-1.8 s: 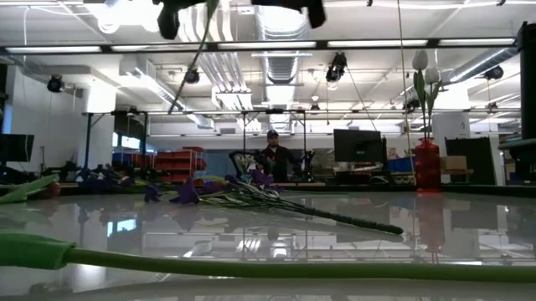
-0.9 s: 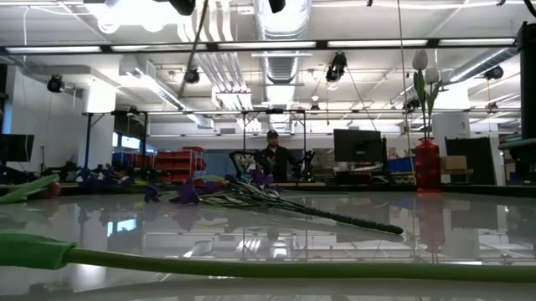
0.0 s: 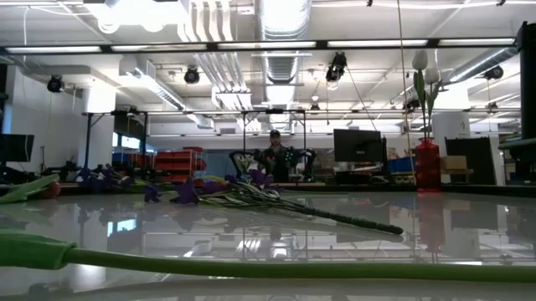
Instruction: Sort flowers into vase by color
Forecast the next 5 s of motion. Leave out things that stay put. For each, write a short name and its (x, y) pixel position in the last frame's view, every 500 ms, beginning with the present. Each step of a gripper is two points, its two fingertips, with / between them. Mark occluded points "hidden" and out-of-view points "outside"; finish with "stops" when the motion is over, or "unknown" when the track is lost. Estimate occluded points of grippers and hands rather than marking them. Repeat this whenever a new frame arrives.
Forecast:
white tulip with green stem: hidden (389, 21) (409, 35) (429, 48) (410, 50) (430, 35) (429, 51) (427, 67) (427, 76) (427, 84) (423, 98)
robot's right gripper: outside outside (422, 23)/(422, 23) (420, 38)/(420, 38) (404, 38)/(404, 38) (425, 34)/(425, 34) (419, 51)/(419, 51) (421, 52)/(422, 52) (422, 58)/(422, 58) (424, 63)/(424, 63) (421, 70)/(429, 71)

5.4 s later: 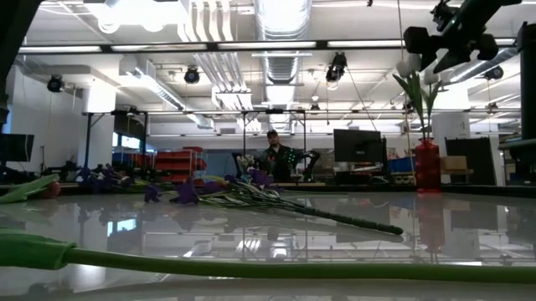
robot's left gripper: outside outside outside outside outside (253, 4)/outside (178, 23)/outside outside outside outside outside
robot's right gripper: (421, 72)/(434, 73) (421, 65)/(436, 68) (426, 56)/(443, 61) (420, 48)/(436, 56) outside/(414, 10) outside/(393, 10) outside/(347, 17) outside outside outside outside/(6, 119)

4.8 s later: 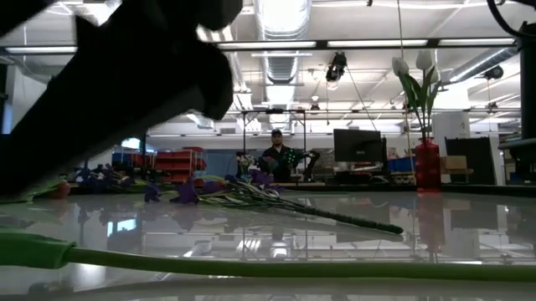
white tulip with green stem: (167, 264) (155, 269) (151, 271) (154, 270) (154, 266) hidden hidden (366, 18) (408, 17) (434, 17) (453, 17)
robot's right gripper: outside/(20, 77) outside/(11, 67) outside/(15, 127) outside outside outside outside outside outside/(394, 0) (399, 4)/(399, 4) outside

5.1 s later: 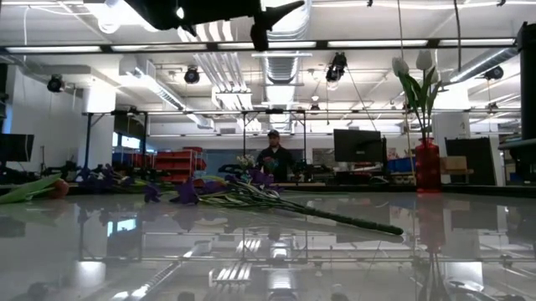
white tulip with green stem: (457, 17) (435, 18) (441, 23) (426, 17) (415, 13) (411, 15) (381, 20) (372, 20) (361, 21) (357, 20) (369, 19)
robot's left gripper: (303, 0)/outside outside outside (322, 7)/outside outside (386, 21)/(394, 3) (385, 20)/(392, 5) (386, 17)/(387, 14) (370, 22)/(370, 22) (367, 29)/(367, 29) (356, 33)/(357, 30)
robot's right gripper: outside (410, 1)/(410, 1) (426, 28)/(426, 28) (421, 12)/(421, 12) (396, 9)/(396, 10) (389, 4)/(389, 5) (366, 13)/(366, 13) (366, 10)/(366, 10) (365, 11)/(365, 18) (361, 12)/(361, 21) (366, 13)/(366, 14)

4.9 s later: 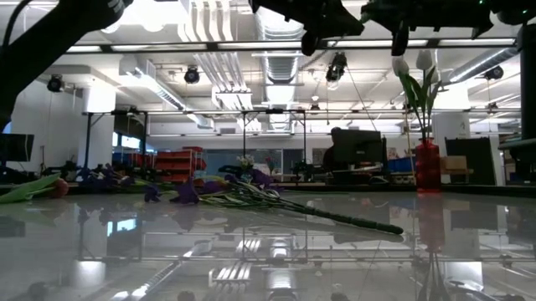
white tulip with green stem: (360, 18) (406, 21) (423, 30) (440, 38) (448, 47) (444, 55) (438, 66) (435, 75) (435, 82) (435, 89) (435, 87)
robot's left gripper: (361, 29)/(361, 27) (340, 45)/(346, 35) stops
robot's right gripper: (363, 15)/(363, 16) (402, 14)/(402, 15) (438, 23)/(438, 23) (443, 30)/(443, 30) (428, 39)/(429, 39) (427, 49)/(428, 49) (424, 55)/(424, 55) (418, 66)/(418, 66) (423, 76)/(424, 76) (425, 83)/(425, 83) (419, 78)/(428, 79)

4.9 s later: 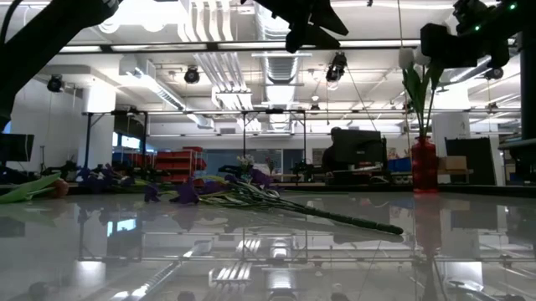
white tulip with green stem: (435, 87) (437, 89) (432, 95) (426, 101) stops
robot's left gripper: (339, 43)/(345, 32) (338, 39)/(344, 27) (339, 37)/(345, 25) (340, 35)/(346, 23) (339, 37)/(345, 24) (339, 36)/(345, 24) (339, 36)/(345, 24) (338, 37)/(344, 25) (322, 53)/(327, 41) (304, 57)/(308, 42) (280, 49)/(282, 33)
robot's right gripper: (421, 79)/(429, 80) (421, 85)/(434, 87) (416, 94)/(431, 96) (413, 104)/(428, 106) (418, 100)/(433, 103) (425, 83)/(439, 86) (420, 86)/(429, 88) (426, 102)/(430, 103) (417, 104)/(422, 106) (406, 94)/(408, 98) (397, 75)/(398, 81)

